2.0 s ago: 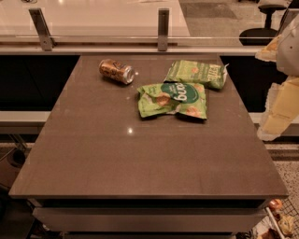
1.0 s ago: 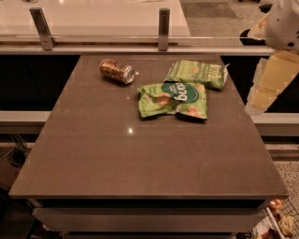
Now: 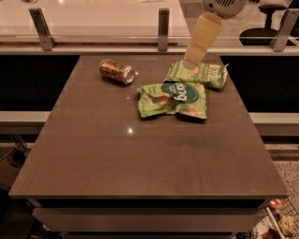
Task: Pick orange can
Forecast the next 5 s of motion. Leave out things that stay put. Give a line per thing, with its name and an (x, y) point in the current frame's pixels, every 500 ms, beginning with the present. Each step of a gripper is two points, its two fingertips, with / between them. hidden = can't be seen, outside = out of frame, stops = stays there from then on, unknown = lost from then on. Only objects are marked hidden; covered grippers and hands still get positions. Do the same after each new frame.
robot gripper: (188, 66)/(204, 16) (159, 64)/(175, 22) (135, 60)/(152, 27) (130, 60)/(147, 29) (124, 61)/(142, 31) (117, 67)/(136, 38) (111, 70)/(132, 42) (106, 72)/(129, 45) (101, 75)/(125, 47) (98, 77)/(123, 49) (98, 78)/(121, 51)

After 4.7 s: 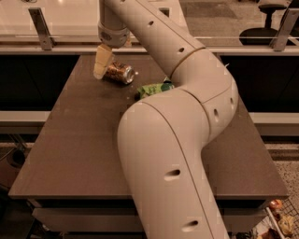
orange can: (117, 71) (117, 71) (117, 71) (117, 71) (117, 71) (115, 70) (115, 69) (116, 68) (121, 66) (129, 63) (140, 63)
robot gripper: (98, 77)/(122, 49) (98, 79)/(120, 51) (100, 79)/(120, 55) (104, 78)/(121, 59) (108, 78)/(122, 63) (109, 75)/(120, 63) (109, 74)/(119, 62) (110, 73)/(120, 61) (114, 71)/(125, 60) (122, 69)/(133, 57) (132, 69)/(143, 57)

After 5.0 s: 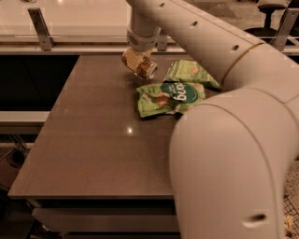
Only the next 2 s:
orange can: (140, 63) (150, 58) (160, 53) (165, 44) (170, 35)
robot gripper: (132, 69)/(143, 57) (142, 63)/(153, 53) (152, 58)/(163, 48) (158, 49)/(167, 39) (163, 41)/(171, 30)

